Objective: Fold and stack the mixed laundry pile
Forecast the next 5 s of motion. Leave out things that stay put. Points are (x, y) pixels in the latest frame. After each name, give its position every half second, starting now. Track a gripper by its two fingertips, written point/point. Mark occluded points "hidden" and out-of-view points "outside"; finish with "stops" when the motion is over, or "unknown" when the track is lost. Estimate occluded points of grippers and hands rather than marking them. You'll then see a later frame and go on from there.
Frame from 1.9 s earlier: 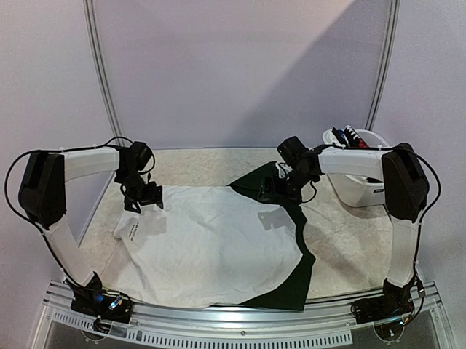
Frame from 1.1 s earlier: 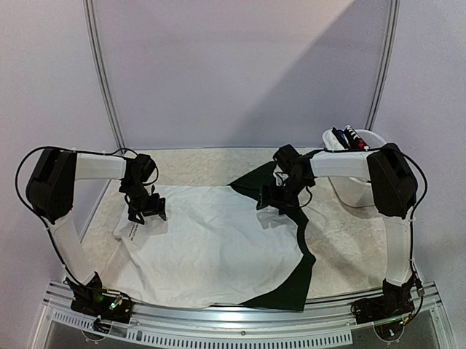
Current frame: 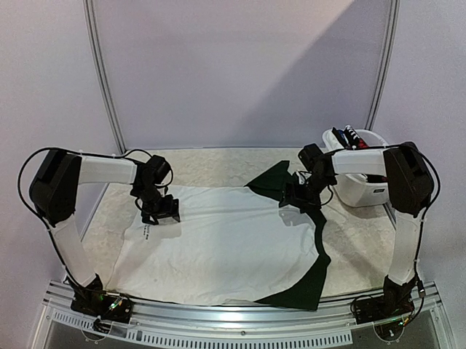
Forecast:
robot's left gripper: (159, 224)/(180, 220) (157, 213)/(180, 209) (135, 201)/(158, 200) (133, 201)/(156, 199) (134, 202)/(157, 199) (133, 202)/(156, 199) (133, 201)/(156, 199) (134, 199)/(156, 197) (132, 196)/(155, 194) (143, 198)/(165, 194) (158, 202)/(178, 197)
robot's right gripper: (281, 206)/(302, 211) (279, 190)/(300, 197) (274, 174)/(288, 188) (276, 180)/(286, 191) (277, 183)/(284, 191) (280, 185)/(283, 188) (278, 167)/(278, 167) (258, 162)/(258, 162) (247, 153)/(253, 160) (263, 144)/(275, 152) (288, 172)/(303, 176)

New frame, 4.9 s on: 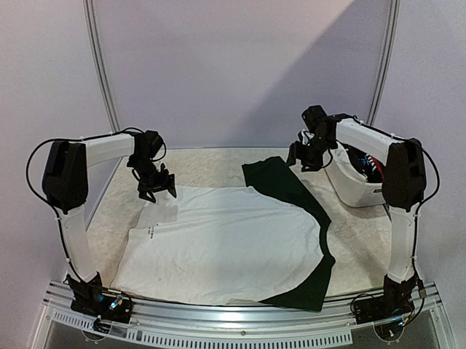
white T-shirt with dark green sleeves: (229, 241) (229, 241) (229, 240) (230, 233) (230, 224) (230, 221) stops
robot's left gripper: (156, 201)/(176, 196) (166, 206)/(185, 200) (172, 202)/(189, 194) (175, 194)/(191, 185) (178, 183)/(192, 172) (165, 179)/(179, 166) (136, 174)/(155, 161) (121, 199)/(142, 190) (111, 231)/(133, 224) (105, 253)/(126, 246) (110, 262)/(131, 255)
robot's right gripper: (286, 164)/(301, 169) (288, 190)/(303, 194) (287, 191)/(301, 195) (286, 177)/(297, 183) (283, 162)/(293, 169) (280, 145)/(290, 153) (287, 132)/(303, 139) (304, 192)/(323, 200) (326, 235)/(345, 245) (325, 266)/(340, 274) (311, 272)/(321, 277)

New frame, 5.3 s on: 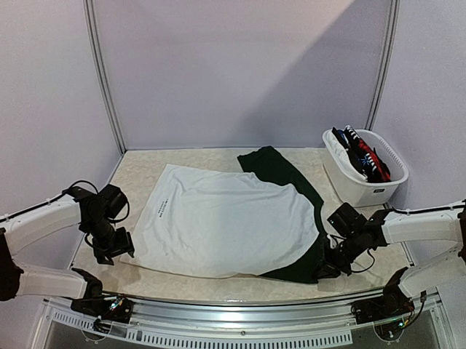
white T-shirt with dark green sleeves: (230, 220) (233, 222) (234, 222) (234, 222) (234, 222) (234, 222) (234, 219) (235, 211) (237, 204) stops
robot's left gripper: (114, 263)/(133, 256) (117, 266)/(135, 259) (120, 266)/(137, 260) (118, 265)/(136, 258) (120, 271)/(137, 264) (133, 267)/(137, 266) (132, 256)/(133, 255) (133, 232)/(134, 232) (139, 218)/(139, 218) (143, 216)/(143, 216) (144, 217)/(144, 216)
robot's right gripper: (312, 276)/(314, 277) (322, 278)/(323, 278) (322, 277)/(323, 277) (322, 277)/(322, 277) (321, 277)/(322, 277) (320, 275)/(320, 275) (321, 261)/(321, 261) (320, 231)/(320, 231) (311, 215)/(312, 215) (306, 206)/(315, 210) (310, 219)/(323, 227)

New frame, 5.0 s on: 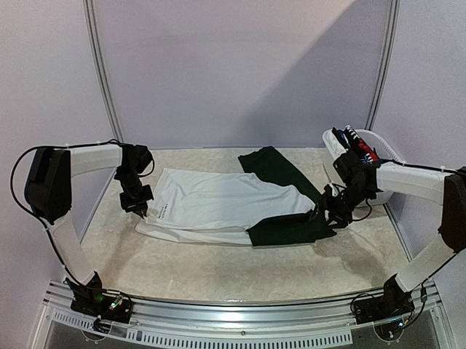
robot's left gripper: (144, 217)/(144, 216) (144, 219)/(144, 219) (143, 219)/(144, 219) (143, 219)/(144, 219) (143, 219)/(144, 219) (143, 219)/(144, 219) (142, 220)/(143, 220) (142, 222)/(142, 222) (141, 223)/(142, 223) (137, 220)/(137, 220) (131, 233)/(131, 232)
robot's right gripper: (310, 219)/(323, 227) (301, 226)/(310, 233) (305, 224)/(314, 231) (304, 231)/(314, 239) (304, 227)/(315, 234) (303, 225)/(314, 232) (301, 226)/(310, 232) (303, 229)/(308, 232) (307, 235)/(307, 235) (317, 230)/(317, 230) (328, 250)/(328, 250)

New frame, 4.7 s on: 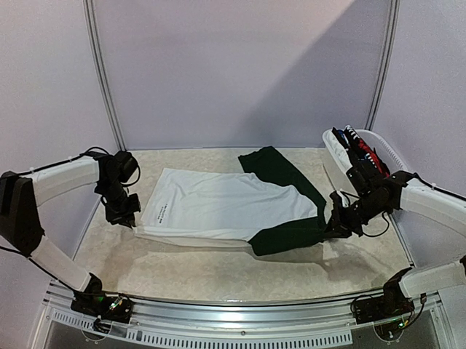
white T-shirt with dark green sleeves: (237, 204) (240, 213) (242, 212) (241, 212) (241, 212) (241, 212) (241, 212) (239, 213) (239, 221) (239, 217) (239, 212)
robot's left gripper: (134, 226)/(134, 226) (130, 233)/(131, 233) (136, 228)/(136, 228) (140, 230)/(140, 230) (140, 230)/(141, 230) (139, 232)/(140, 232) (138, 236)/(138, 236) (136, 235)/(136, 235) (130, 248)/(131, 248) (128, 250)/(129, 250) (136, 222)/(136, 222)
robot's right gripper: (322, 236)/(322, 236) (328, 251)/(329, 251) (328, 242)/(328, 242) (325, 244)/(344, 255) (332, 270)/(352, 279) (326, 275)/(341, 281) (324, 278)/(332, 281) (328, 274)/(328, 274) (346, 277)/(346, 277) (344, 264)/(344, 264) (331, 215)/(331, 216)

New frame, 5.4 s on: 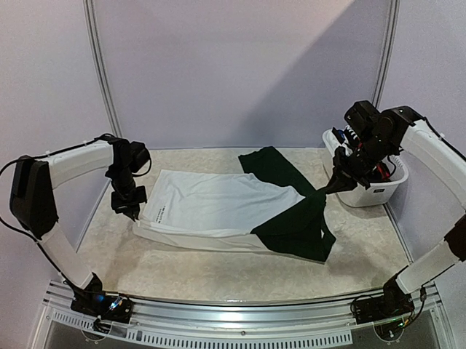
robot's left gripper: (136, 220)/(136, 219) (139, 220)/(139, 220) (144, 216)/(144, 216) (145, 215)/(145, 215) (143, 215)/(143, 215) (121, 208)/(132, 203) (121, 229)/(135, 224) (132, 231)/(146, 225) (136, 231)/(148, 224) stops
robot's right gripper: (326, 191)/(327, 191) (324, 188)/(324, 188) (321, 175)/(321, 175) (320, 171)/(320, 171) (313, 173)/(313, 173) (307, 171)/(313, 173) (304, 170)/(321, 177) (314, 216)/(329, 224) (315, 235)/(324, 241) (316, 239)/(327, 246) (319, 237)/(327, 243)

